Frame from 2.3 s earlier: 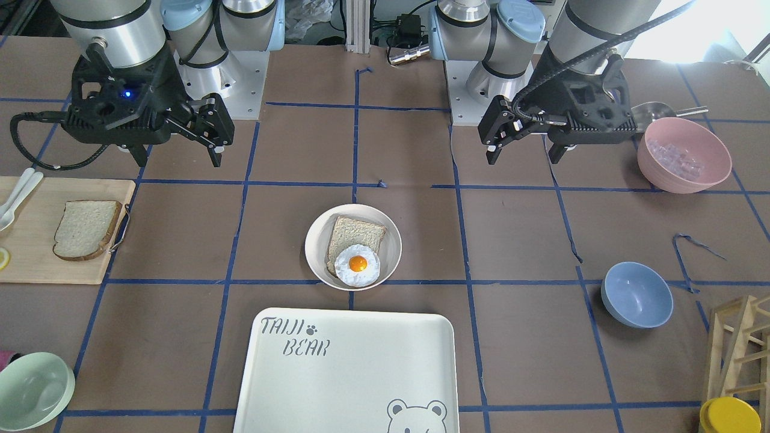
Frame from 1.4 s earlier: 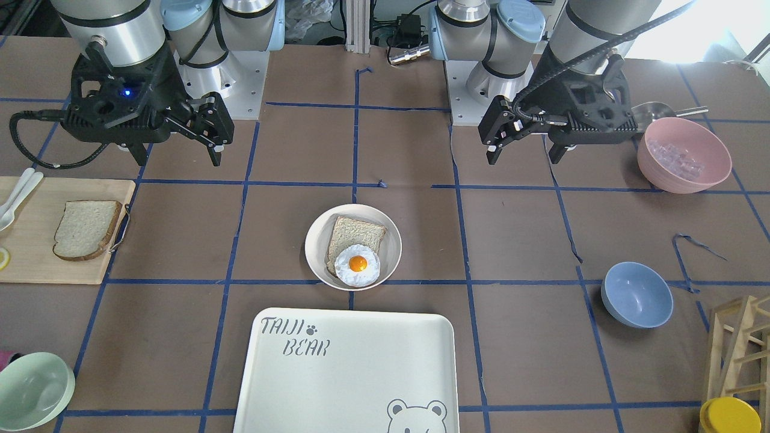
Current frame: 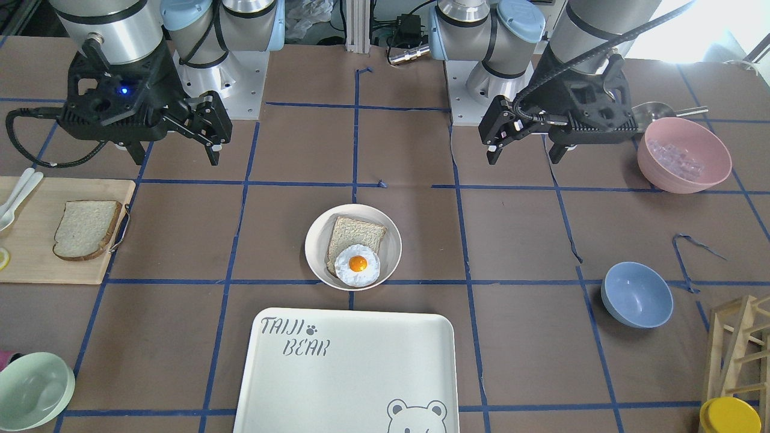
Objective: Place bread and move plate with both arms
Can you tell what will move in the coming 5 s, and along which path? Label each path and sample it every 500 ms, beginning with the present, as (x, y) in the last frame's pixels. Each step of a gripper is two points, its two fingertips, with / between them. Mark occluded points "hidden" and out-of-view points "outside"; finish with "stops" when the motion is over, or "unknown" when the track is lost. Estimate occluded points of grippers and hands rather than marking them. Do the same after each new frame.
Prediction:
robot's right gripper: (212, 160)/(145, 159) (207, 161)/(140, 160) (189, 164)/(122, 164) (156, 173)/(90, 172) (93, 194)/(40, 199) (65, 206)/(22, 217) (60, 218)/(20, 229) (64, 220)/(25, 230) stops

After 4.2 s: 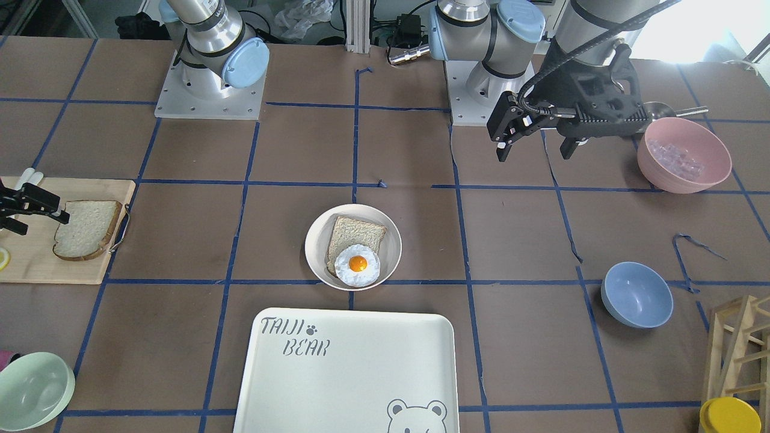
top bread slice: (87, 230) (87, 230) (87, 230) (87, 230) (88, 228) (90, 226) (91, 223) (135, 225) (201, 230) (266, 235) (307, 242)
robot's right gripper: (66, 220)/(28, 230) (67, 220)/(28, 230) (73, 222)/(35, 232) (86, 225)/(48, 233) (88, 225)/(55, 232) (79, 224)/(68, 226) (71, 216)/(68, 217) (65, 202)/(63, 203) (95, 211)/(94, 211) (225, 217)/(224, 217) (324, 219)/(323, 219)

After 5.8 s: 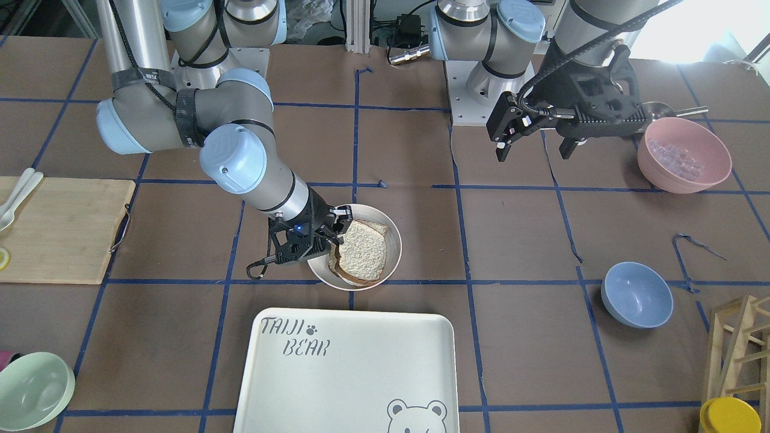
top bread slice: (361, 253) (362, 253) (362, 253) (362, 253) (362, 253) (362, 253) (362, 253) (362, 253) (363, 254) (368, 260) (366, 282)
round white plate: (354, 247) (354, 247) (354, 247) (354, 247) (354, 247) (354, 247) (354, 247) (354, 247) (354, 248) (357, 256) (355, 279)
bottom bread slice: (355, 244) (355, 244) (355, 244) (355, 244) (355, 244) (355, 244) (355, 244) (355, 244) (356, 246) (361, 254) (358, 277)
robot's left gripper: (557, 154)/(499, 157) (557, 154)/(499, 157) (556, 154)/(499, 157) (552, 156)/(496, 159) (518, 186)/(468, 188) (460, 227)/(421, 235) (432, 232)/(399, 238) (422, 242)/(393, 247) (409, 248)/(394, 249) (402, 249)/(399, 249) (401, 249)/(399, 249)
robot's right gripper: (339, 237)/(338, 238) (339, 238)/(337, 239) (349, 241)/(311, 256) (280, 209)/(221, 225) (216, 134)/(149, 146) (208, 124)/(140, 135) (198, 126)/(129, 136) stops

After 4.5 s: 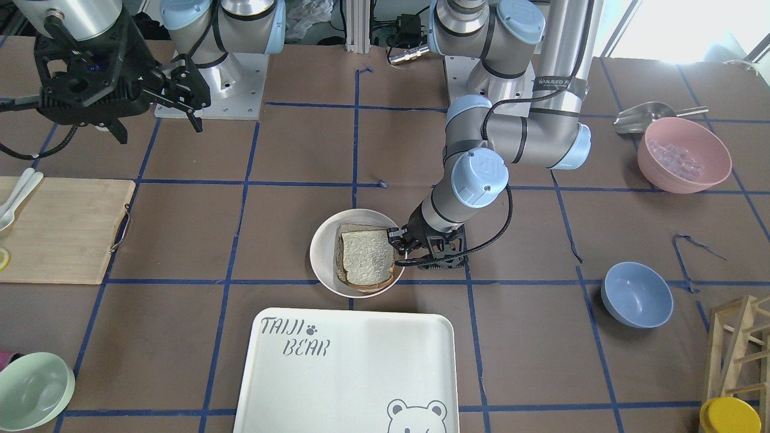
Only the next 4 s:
top bread slice: (368, 259) (366, 281) (364, 302) (365, 330) (367, 359) (369, 385) stops
round white plate: (357, 254) (355, 277) (352, 300) (353, 326) (356, 354) (359, 379) stops
bottom bread slice: (361, 253) (358, 276) (356, 299) (357, 325) (360, 353) (362, 378) stops
robot's left gripper: (403, 249)/(399, 249) (401, 248)/(399, 248) (402, 272)/(400, 273) (408, 333)/(406, 333) (409, 359)/(407, 359) (416, 356)/(399, 360) (441, 307)/(397, 316) (476, 202)/(426, 208) (514, 144)/(459, 145)

